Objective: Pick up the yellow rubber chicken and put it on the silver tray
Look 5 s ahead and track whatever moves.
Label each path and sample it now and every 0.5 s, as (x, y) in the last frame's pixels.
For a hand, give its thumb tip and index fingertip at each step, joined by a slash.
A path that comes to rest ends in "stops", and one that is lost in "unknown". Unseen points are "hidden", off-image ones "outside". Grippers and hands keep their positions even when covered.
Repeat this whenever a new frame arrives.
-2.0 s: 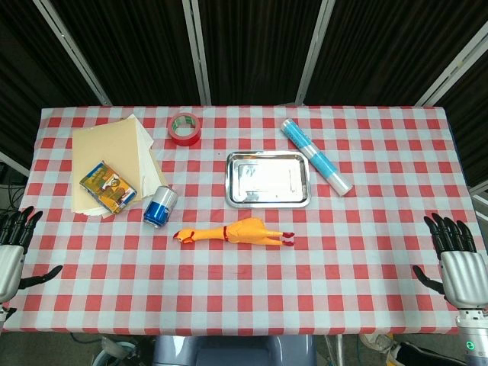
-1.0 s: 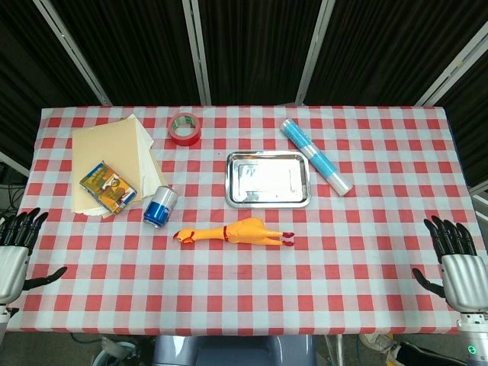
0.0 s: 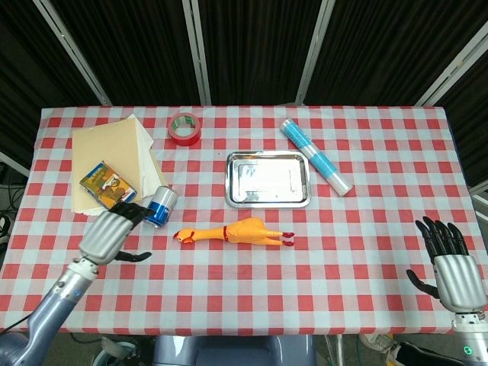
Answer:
yellow rubber chicken: (238, 232) (238, 232) (238, 232) (238, 231) (237, 229) (242, 219) (258, 223) (276, 228) (287, 231) (293, 232) (293, 230)
left hand: (151, 254)/(155, 211) (203, 256)/(212, 217) (213, 248)/(218, 212) (222, 245)/(225, 216) (223, 238)/(223, 220) (228, 227)/(228, 210) (241, 228)/(248, 210) (260, 230)/(269, 213) (271, 233)/(282, 216) (277, 235)/(288, 218) (278, 234)/(288, 216)
right hand: (407, 271)/(416, 221) (411, 274)/(420, 224) (413, 275)/(423, 225) (416, 276)/(428, 226) (418, 277)/(431, 228) (405, 277)/(414, 226) (368, 275)/(367, 219) (328, 267)/(318, 209) (313, 254)/(304, 199) (311, 247)/(303, 194) (309, 246)/(303, 197)

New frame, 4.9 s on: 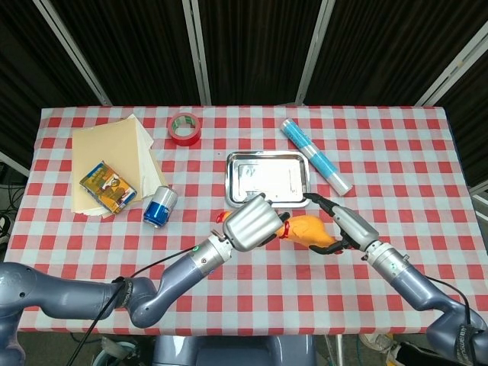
right hand: (310, 246)/(303, 194) (309, 243)/(303, 214) (308, 237)/(303, 211) (311, 241)/(302, 204) (314, 243)/(303, 204) (315, 240)/(305, 209) (317, 235)/(308, 208) (317, 243)/(307, 199) (316, 245)/(307, 202) (316, 239)/(310, 211) (314, 237)/(310, 209)

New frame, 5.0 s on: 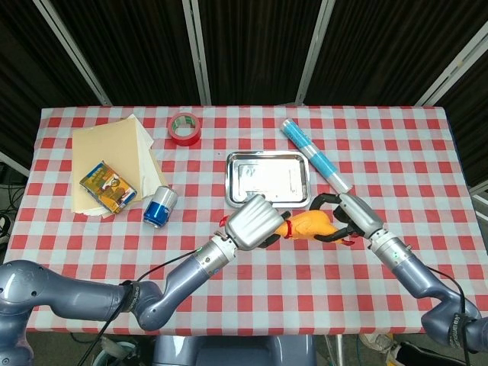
yellow rubber chicken: (296, 226) (294, 227) (286, 223) (270, 202) (262, 185) (258, 177) (261, 177) (263, 181) stops
left hand: (280, 234)/(290, 215) (278, 233)/(287, 214) (270, 228)/(277, 208) (253, 210)/(254, 190) (247, 194)/(244, 177) (246, 187)/(241, 171) (249, 186)/(244, 170) (255, 192)/(251, 152) (251, 184)/(245, 136) (201, 200)/(193, 147) (143, 231)/(128, 175)
right hand: (314, 236)/(310, 210) (317, 240)/(312, 196) (328, 237)/(327, 187) (356, 231)/(360, 179) (368, 231)/(374, 179) (372, 230)/(378, 179) (376, 230)/(383, 179) (379, 230)/(386, 179) (382, 229)/(390, 177) (385, 228)/(396, 175) (394, 234)/(410, 181)

